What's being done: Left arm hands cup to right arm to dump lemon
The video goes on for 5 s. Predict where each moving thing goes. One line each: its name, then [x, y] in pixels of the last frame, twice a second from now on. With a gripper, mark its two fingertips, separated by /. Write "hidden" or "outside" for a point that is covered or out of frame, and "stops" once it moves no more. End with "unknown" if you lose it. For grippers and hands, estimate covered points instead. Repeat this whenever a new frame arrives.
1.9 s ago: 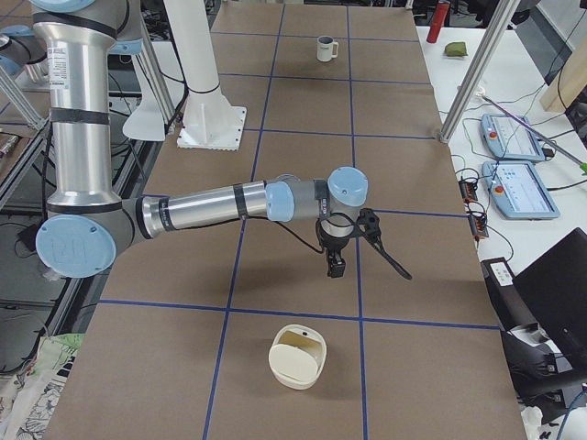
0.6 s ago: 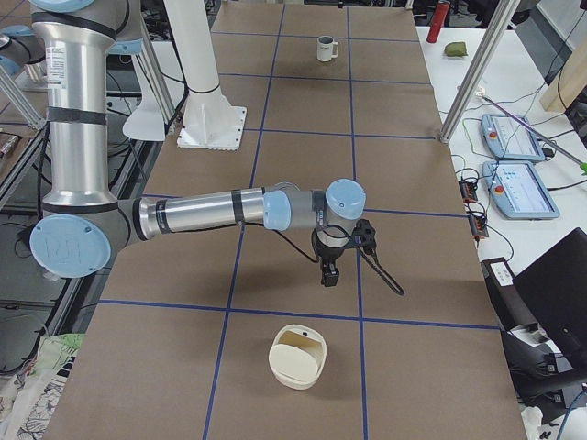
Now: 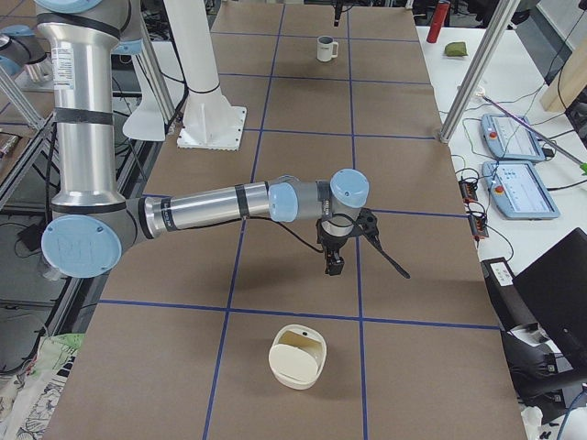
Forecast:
white mug: [327, 49] [327, 49] [327, 49] [327, 49] [327, 49] [331, 53] [336, 61] [342, 68] [346, 83] [348, 90] [348, 92]
robot's left gripper: [333, 24]/[332, 31] [328, 32]/[326, 39] [323, 37]/[321, 44] [322, 40]/[319, 47] [321, 44]/[320, 47] [324, 47]/[324, 47] [336, 47]/[336, 47] [336, 59]/[336, 59] [337, 74]/[337, 75] [339, 84]/[340, 85] [339, 84]/[339, 85]
robot's right gripper: [320, 244]/[328, 272] [322, 242]/[331, 270] [323, 240]/[332, 267] [322, 240]/[331, 268] [320, 241]/[329, 268] [324, 238]/[334, 264] [338, 229]/[351, 253] [347, 222]/[362, 245] [359, 218]/[377, 239] [364, 202]/[382, 223] [365, 183]/[381, 203]

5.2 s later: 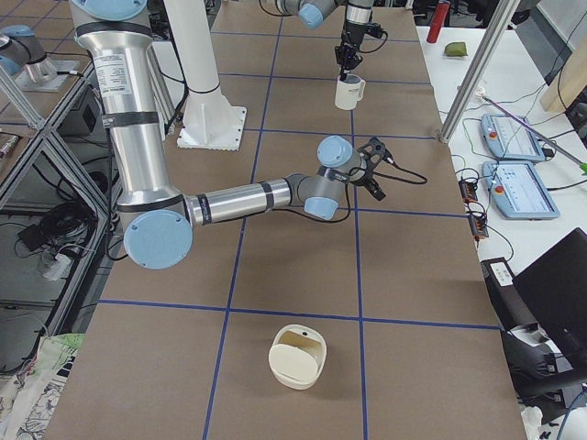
white mug: [349, 93] [350, 92] [351, 89] [351, 82] [352, 80] [354, 83] [350, 85] [347, 87] [345, 89] [341, 91] [339, 92]
robot's left gripper: [339, 84]/[339, 84] [340, 83]/[341, 83] [340, 80]/[340, 80] [339, 72]/[339, 72] [342, 71]/[343, 71] [343, 74]/[343, 75] [339, 77]/[340, 78] [337, 79]/[338, 79] [335, 80]/[336, 81] [331, 83]/[332, 83] [330, 83]/[330, 84]
robot's right gripper: [365, 177]/[381, 196] [359, 154]/[375, 171] [346, 135]/[359, 150] [339, 121]/[351, 136] [334, 109]/[345, 124] [333, 105]/[343, 120] [332, 97]/[343, 111] [332, 94]/[342, 108] stops

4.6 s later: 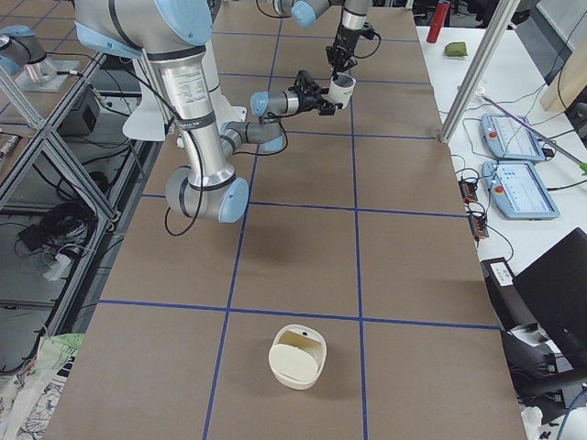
white mug: [340, 92] [339, 92] [338, 92] [338, 92] [338, 91] [345, 109] [352, 128] [357, 150] [344, 189] [329, 228] [318, 257]
yellow-green lemon: hidden hidden hidden hidden hidden hidden hidden hidden [342, 192] [326, 229] [316, 257]
robot's left gripper: [331, 83]/[331, 84] [329, 84]/[330, 84] [328, 84]/[329, 85] [327, 85]/[327, 85] [323, 79]/[329, 84] [327, 58]/[345, 66] [330, 58]/[348, 66] [330, 61]/[347, 70] [332, 65]/[349, 73] [331, 67]/[348, 75] [328, 70]/[344, 79]
robot's right gripper: [331, 92]/[342, 106] [332, 92]/[342, 106] [331, 92]/[342, 106] [332, 92]/[341, 105] [332, 92]/[341, 104] [330, 96]/[340, 109] [341, 116]/[351, 130] [354, 144]/[362, 162] [343, 179]/[349, 202] [328, 217]/[333, 244] [314, 251]/[316, 280]

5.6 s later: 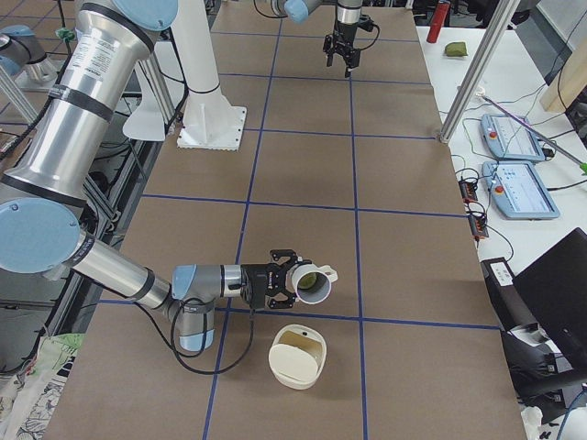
white mug: [311, 282] [310, 292] [309, 301] [306, 309] [302, 316] [305, 314] [316, 299] [327, 284] [340, 254] [356, 211] [371, 168]
robot's left gripper: [327, 71]/[343, 81] [328, 70]/[344, 80] [329, 69]/[345, 78] [332, 66]/[348, 74] [334, 63]/[350, 70] [336, 60]/[352, 67] [337, 59]/[353, 66] [338, 58]/[355, 65] [339, 59]/[355, 67] [343, 59]/[357, 68] [345, 59]/[359, 67]
robot's right gripper: [313, 267]/[310, 295] [313, 281]/[306, 303] [317, 285]/[307, 300] [316, 294]/[306, 302] [313, 307]/[303, 306] [308, 315]/[300, 307] [307, 311]/[298, 300] [329, 279]/[318, 277] [372, 241]/[359, 252] [390, 199]/[382, 220] [379, 157]/[380, 181]

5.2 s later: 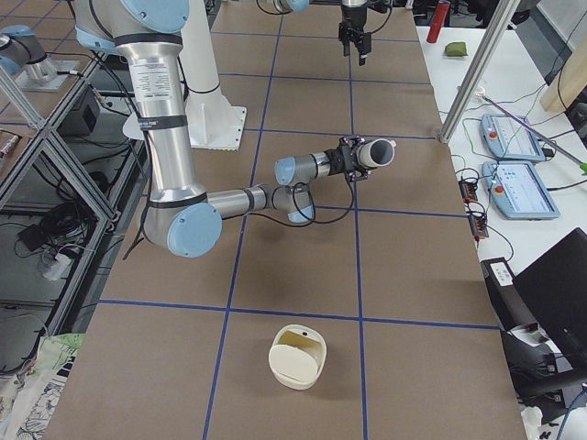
white mug: [376, 154] [366, 128] [357, 108] [350, 103] [343, 98] [338, 94] [334, 92] stops
robot's left gripper: [344, 60]/[358, 68] [338, 62]/[351, 71] [328, 61]/[342, 73] [328, 64]/[340, 78] [326, 65]/[335, 77] [325, 68]/[333, 79] [326, 74]/[332, 83] [326, 76]/[331, 84] [324, 77]/[329, 84] stops
robot's right gripper: [373, 147]/[377, 170] [360, 119]/[367, 138] [348, 102]/[354, 117] [343, 95]/[349, 109] [341, 94]/[347, 107] [334, 96]/[340, 108] [328, 92]/[334, 104] stops

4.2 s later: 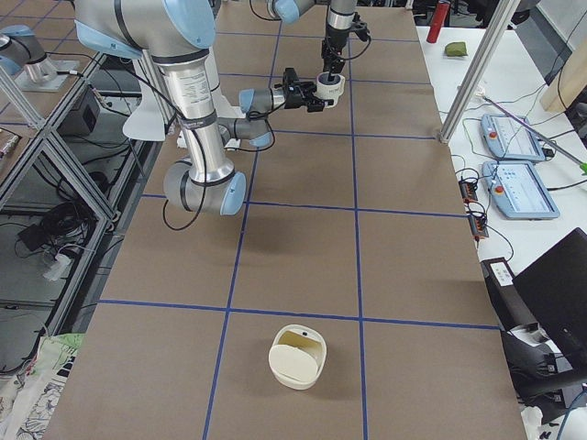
white mug: [330, 90] [331, 90] [332, 90] [331, 89] [330, 89] [329, 86] [338, 69] [338, 58] [335, 49] [332, 44] [330, 45]
robot's left gripper: [323, 78]/[327, 85] [321, 78]/[326, 85] [322, 80]/[325, 84] [322, 81]/[324, 83] [321, 81]/[322, 81] [321, 76]/[322, 76] [330, 57]/[331, 57] [327, 46]/[327, 46] [328, 39]/[328, 40] [326, 42]/[326, 42] [325, 44]/[325, 44]
robot's right gripper: [327, 90]/[333, 102] [328, 90]/[334, 102] [329, 90]/[335, 103] [329, 90]/[335, 102] [328, 90]/[335, 104] [322, 99]/[329, 112] [329, 110]/[336, 126] [356, 131]/[364, 145] [387, 162]/[398, 180] [394, 184]/[407, 206] [385, 199]/[399, 223]

